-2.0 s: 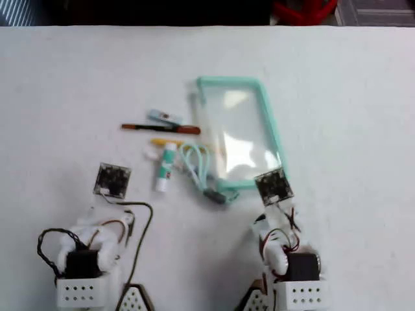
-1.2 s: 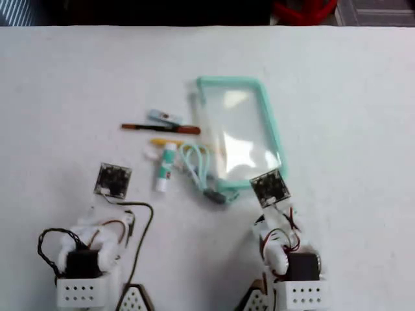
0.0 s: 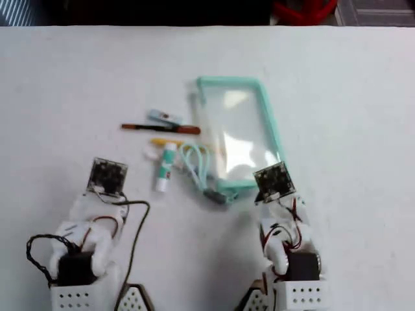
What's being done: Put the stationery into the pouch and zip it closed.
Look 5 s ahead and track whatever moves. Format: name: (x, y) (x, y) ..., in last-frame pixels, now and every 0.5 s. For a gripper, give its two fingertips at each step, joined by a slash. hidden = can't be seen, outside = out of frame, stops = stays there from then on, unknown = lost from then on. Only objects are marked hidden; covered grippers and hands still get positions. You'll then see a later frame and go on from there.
clear pouch with mint zipper: (239, 133) (239, 133) (239, 133) (239, 133) (239, 133) (239, 133) (239, 133) (238, 132) (239, 129) (246, 126) (247, 125)
left gripper: (105, 181)/(115, 183) (96, 150)/(110, 152) (82, 140)/(100, 141) (132, 129)/(164, 135) (183, 145)/(207, 164) (197, 157)/(216, 176) (206, 168)/(222, 186) (214, 174)/(224, 187) (220, 174)/(225, 180) (227, 171)/(231, 177) (227, 170)/(232, 176)
right gripper: (265, 183)/(272, 180) (272, 162)/(278, 160) (272, 148)/(278, 147) (284, 150)/(288, 150) (300, 151)/(305, 150) stops

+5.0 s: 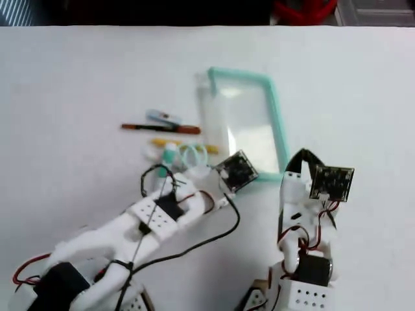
clear pouch with mint zipper: (247, 125) (250, 123) (250, 125) (249, 120) (245, 119) (244, 119) (242, 117) (236, 118) (235, 119) (234, 121) (230, 122)
left gripper: (228, 170)/(232, 176) (224, 161)/(229, 167) (223, 163)/(228, 168) (219, 154)/(224, 159) (213, 150)/(217, 155) (209, 147)/(213, 152) (204, 143)/(209, 148) (195, 136)/(200, 141) (194, 138)/(199, 143) (193, 140)/(198, 145) (189, 142)/(194, 147)
right gripper: (301, 150)/(305, 149) (300, 150)/(305, 149) (243, 173)/(253, 167) (232, 177)/(249, 169) (227, 174)/(244, 164) (225, 178)/(244, 164) (222, 178)/(242, 162) (212, 167)/(231, 154) (207, 163)/(223, 153) (202, 161)/(215, 154) (198, 161)/(209, 155)

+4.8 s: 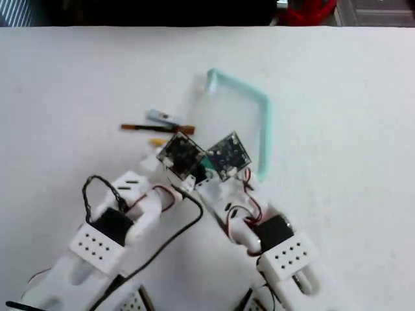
clear pouch with mint zipper: (231, 124) (229, 119) (229, 132) (228, 141) (231, 139) (234, 136) (237, 133) (249, 141) (237, 155) (204, 143) (198, 120)
green and white glue stick: hidden hidden hidden (163, 168) (163, 168) (163, 168) (163, 168) (160, 168) hidden hidden (139, 168)
left gripper: (190, 142)/(195, 147) (189, 142)/(194, 148) (193, 159)/(203, 173) (195, 173)/(206, 196) (198, 171)/(208, 189) (202, 169)/(209, 181) (206, 167)/(211, 174) (211, 162)/(215, 168) (195, 137)/(198, 142) (182, 112)/(186, 116) (170, 93)/(176, 97)
right gripper: (198, 161)/(209, 155) (198, 161)/(208, 155) (232, 167)/(244, 160) (255, 172)/(270, 166) (261, 169)/(276, 164) (268, 166)/(283, 163) (274, 163)/(289, 161) (274, 163)/(289, 161) (299, 157)/(314, 159) (278, 157)/(298, 149) (257, 187)/(292, 160)

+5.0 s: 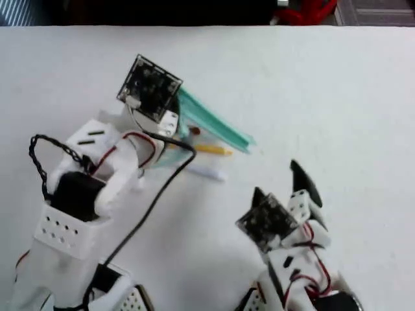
clear pouch with mint zipper: (198, 120) (198, 127) (198, 132) (209, 136) (219, 143) (218, 148) (228, 135) (230, 130) (214, 135) (207, 147) (203, 161)
left gripper: (170, 93)/(176, 97) (172, 97)/(178, 100) (173, 102)/(179, 106) (183, 110)/(188, 115) (178, 117)/(189, 130) (152, 123)/(176, 146) (123, 113)/(155, 139) (99, 117)/(139, 128) (99, 120)/(135, 117) (115, 133)/(150, 142) (135, 148)/(168, 177)
right gripper: (257, 187)/(292, 160) (243, 176)/(277, 144) (215, 162)/(247, 130) (215, 150)/(234, 131) (215, 150)/(222, 141) (215, 155)/(220, 145) (222, 141)/(227, 131) (222, 136)/(227, 127) (206, 143)/(211, 133) (202, 153)/(206, 143) (201, 164)/(204, 152)

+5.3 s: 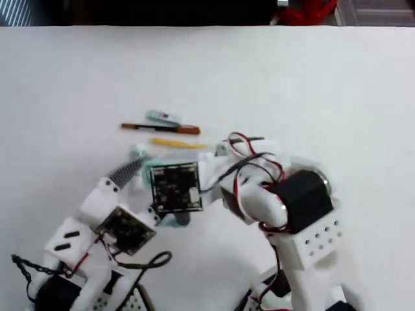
clear pouch with mint zipper: (201, 168) (200, 170) (204, 183) (199, 183) (194, 182) (184, 166) (169, 126) (165, 113) stops
left gripper: (147, 157)/(179, 198) (150, 159)/(185, 205) (157, 185)/(182, 234) (160, 184)/(177, 222) (163, 183)/(173, 211) (155, 167)/(162, 186) (144, 132)/(155, 147) (141, 120)/(152, 135) stops
right gripper: (200, 170)/(203, 158) (211, 178)/(213, 159) (213, 190)/(217, 172) (216, 185)/(222, 158) (218, 180)/(228, 143) (226, 169)/(248, 111) (209, 165)/(238, 130) (171, 195)/(194, 164) (161, 190)/(174, 168) (155, 184)/(163, 170) (155, 180)/(163, 170)

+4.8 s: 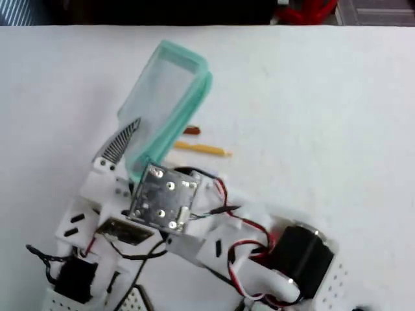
clear pouch with mint zipper: (164, 110) (164, 110) (165, 122) (167, 134) (166, 140) (160, 136) (135, 125) (94, 125) (73, 128) (69, 128) (77, 125)
pastel pink and blue pen: (185, 167) hidden hidden (185, 167) (185, 167) (185, 167) (185, 167) (185, 167) (184, 165) (184, 165) (200, 151)
left gripper: (141, 117)/(151, 133) (141, 117)/(151, 133) (140, 130)/(151, 146) (139, 143)/(151, 159) (139, 149)/(151, 165) (134, 148)/(146, 162) (112, 141)/(124, 151) (77, 144)/(91, 149) (60, 149)/(74, 151) (57, 150)/(71, 152) (64, 146)/(78, 149)
right gripper: (156, 179)/(163, 170) (154, 180)/(161, 171) (194, 139)/(201, 131) (233, 98)/(240, 91) (243, 86)/(251, 79) (249, 90)/(274, 77) (257, 93)/(298, 73) (213, 133)/(231, 113) (187, 165)/(194, 149) (186, 169)/(190, 159) (202, 155)/(204, 148)

